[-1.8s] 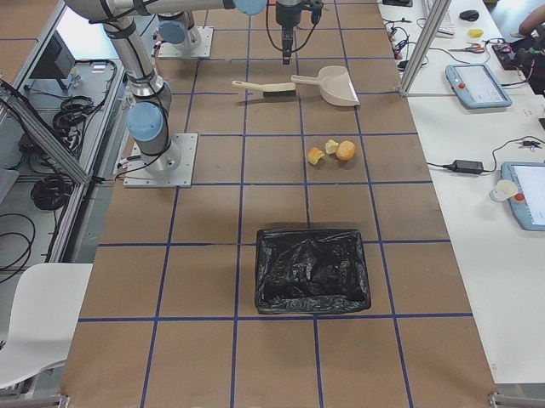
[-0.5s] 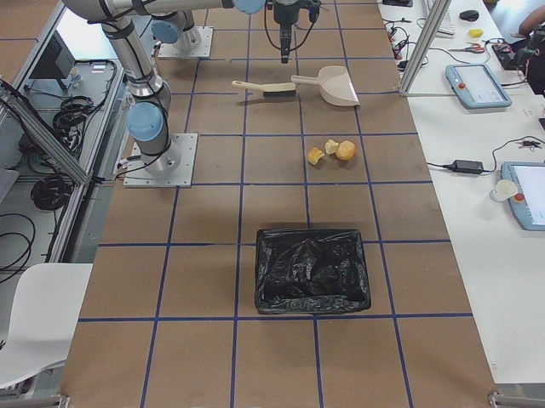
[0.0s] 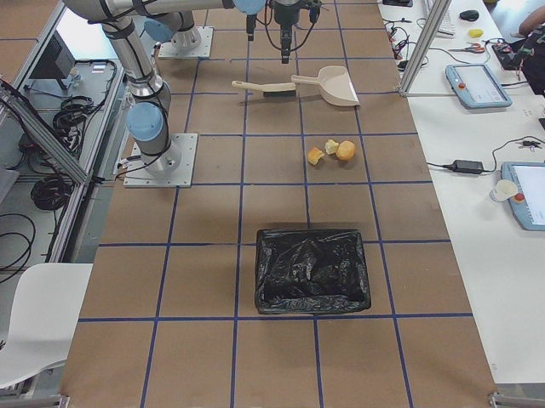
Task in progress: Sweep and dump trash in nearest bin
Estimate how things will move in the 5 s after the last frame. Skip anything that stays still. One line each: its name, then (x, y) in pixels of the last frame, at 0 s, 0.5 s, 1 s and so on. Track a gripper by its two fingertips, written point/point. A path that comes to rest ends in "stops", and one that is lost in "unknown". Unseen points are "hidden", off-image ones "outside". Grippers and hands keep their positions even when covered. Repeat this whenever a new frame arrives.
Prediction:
cream hand brush with black bristles: (268, 88) (268, 88) (268, 88) (268, 88) (268, 88) (268, 89) (268, 90) (268, 91) (265, 83) (260, 70) (266, 52)
robot's left gripper: (254, 28)/(252, 40) (246, 55)/(243, 66) (249, 68)/(244, 81) (250, 74)/(245, 87) (249, 77)/(245, 90) (248, 82)/(245, 91) (247, 84)/(245, 91) (246, 85)/(245, 89) (244, 78)/(242, 82) (237, 62)/(236, 66) (235, 49)/(234, 52)
robot's right gripper: (285, 47)/(285, 63) (285, 47)/(285, 63) (286, 47)/(285, 63) (285, 47)/(285, 63) (286, 47)/(285, 63) (286, 47)/(285, 63) (286, 47)/(285, 64) (286, 47)/(286, 64) (286, 47)/(286, 64) (290, 51)/(290, 68) (294, 60)/(296, 77)

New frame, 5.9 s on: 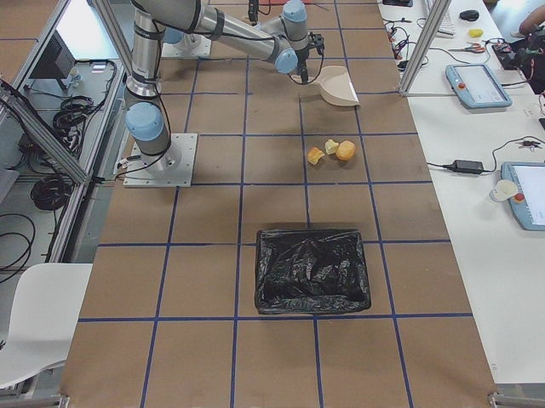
cream hand brush with black bristles: (277, 20) (283, 21) (290, 22) (296, 23) hidden hidden (305, 27) (311, 40) (316, 54) (323, 69) (333, 83)
cream dustpan: (333, 85) (334, 84) (334, 83) (335, 82) (342, 87) (347, 105) (343, 144) (333, 172) (331, 185) stops
robot's left gripper: (256, 26)/(255, 29) (266, 25)/(265, 28) (273, 19)/(273, 22) (274, 19)/(274, 22) (273, 19)/(274, 22) (275, 21)/(276, 24) (284, 25)/(285, 28) (289, 36)/(291, 39) (291, 50)/(292, 53) (298, 67)/(299, 70) (308, 78)/(309, 82)
robot's right gripper: (301, 69)/(304, 84) (301, 74)/(305, 87) (302, 77)/(305, 87) (304, 79)/(306, 84) (313, 76)/(315, 82) (314, 97)/(319, 102) (313, 143)/(320, 149) (325, 190)/(335, 193) (333, 204)/(343, 205) stops

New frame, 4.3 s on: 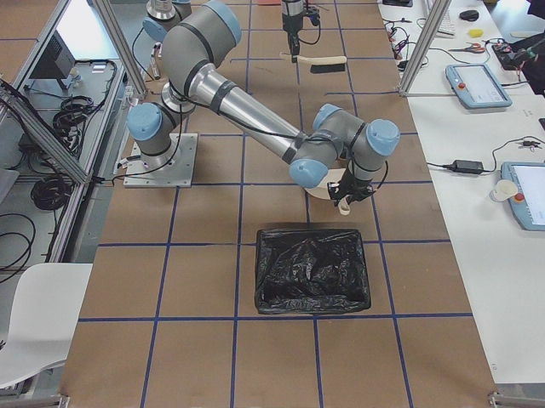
cream hand brush with black bristles: (318, 62) (328, 76) (338, 91) (337, 110) (333, 122) (328, 129) (325, 134) hidden hidden hidden hidden
robot's left gripper: (294, 58)/(295, 62) (302, 73)/(303, 76) (313, 85)/(314, 89) (314, 106)/(314, 110) (309, 114)/(309, 118) (306, 121)/(306, 125) (301, 126)/(300, 130) (294, 131)/(293, 135) (294, 138)/(293, 142) (292, 141)/(292, 145) (291, 145)/(291, 149)

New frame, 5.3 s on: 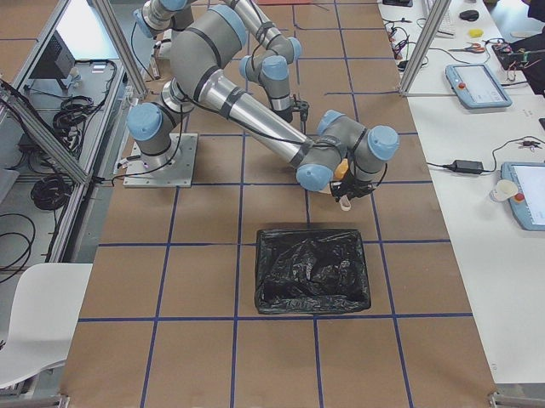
cream hand brush with black bristles: hidden hidden hidden (304, 158) hidden hidden hidden (324, 136) (322, 113) (319, 87) (317, 60)
cream dustpan: (334, 180) (334, 179) (334, 178) (334, 176) (334, 175) (334, 174) (334, 174) (334, 174) (331, 188) (328, 204) (324, 220)
round orange potato-like lump: (341, 168) (340, 169) (340, 169) (340, 169) (340, 169) (340, 168) (340, 168) (340, 168) (337, 186) (334, 206) (331, 226)
robot's left gripper: (288, 147)/(287, 151) (287, 148)/(287, 152) (284, 150)/(284, 154) (283, 151)/(283, 155) (283, 149)/(283, 153) (286, 147)/(286, 151) (291, 143)/(291, 146) (298, 132)/(298, 136) (314, 109)/(315, 113) (322, 72)/(323, 75) (299, 53)/(301, 57)
robot's right gripper: (337, 200)/(346, 200) (337, 199)/(345, 200) (337, 198)/(345, 199) (337, 196)/(346, 196) (338, 194)/(346, 194) (338, 194)/(346, 194) (338, 194)/(346, 194) (337, 194)/(346, 194) (334, 195)/(343, 196) (323, 207)/(332, 210) (296, 247)/(306, 252)

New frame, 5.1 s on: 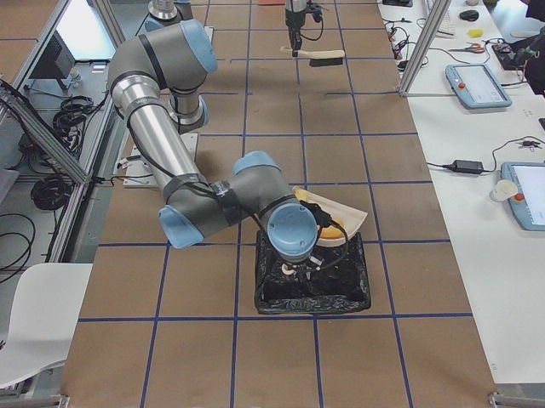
cream hand brush with black bristles: (317, 56) (293, 66) (277, 74) (273, 77) (270, 81) (267, 84) stops
cream dustpan: (324, 223) (308, 259) (300, 282) (305, 279) (309, 276) (315, 264) (324, 236) (333, 208) (342, 174) (352, 140) (356, 108)
round orange potato-like lump: (330, 229) (313, 261) (305, 280) (311, 273) (318, 266) (322, 261) (320, 263) stops
yellow-orange bread chunk: (300, 196) hidden hidden hidden hidden (282, 258) (281, 261) stops
robot's left gripper: (294, 53)/(296, 56) (264, 61)/(265, 64) (253, 68)/(253, 72) (251, 74)/(250, 77) (247, 77)/(246, 80) (245, 78)/(245, 81) (246, 77)/(245, 83) (246, 73)/(245, 83) (254, 64)/(254, 75) (273, 39)/(275, 50) outside/(287, 9)
robot's right gripper: (292, 254)/(302, 260) (265, 296)/(275, 303) (271, 312)/(283, 318) (292, 306)/(305, 311) (297, 297)/(311, 301) (303, 281)/(317, 285) (303, 259)/(317, 263) (299, 213)/(311, 219) (307, 170)/(316, 175) (320, 133)/(325, 140) (324, 97)/(327, 103)

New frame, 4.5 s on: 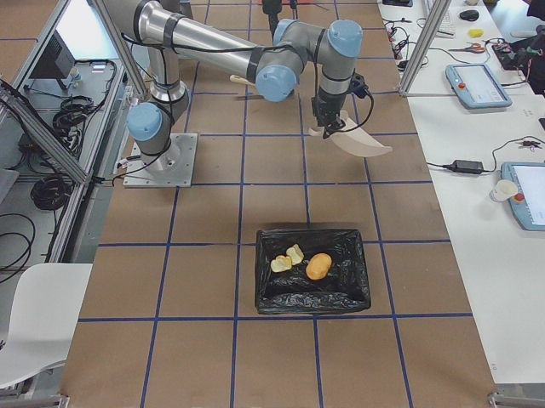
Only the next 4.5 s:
cream dustpan: (353, 138) (356, 106) (353, 87) (345, 75) (340, 76) (336, 82) (332, 87) stops
robot's left gripper: (274, 37)/(276, 47) outside/(287, 7) outside outside outside outside stops
robot's right gripper: (320, 131)/(325, 138) (324, 95)/(327, 102) (323, 75)/(324, 81) (314, 64)/(315, 70) (310, 67)/(311, 73) (305, 74)/(306, 79) (303, 77)/(304, 83) (306, 66)/(308, 80) (305, 48)/(305, 65) (291, 35)/(289, 52)

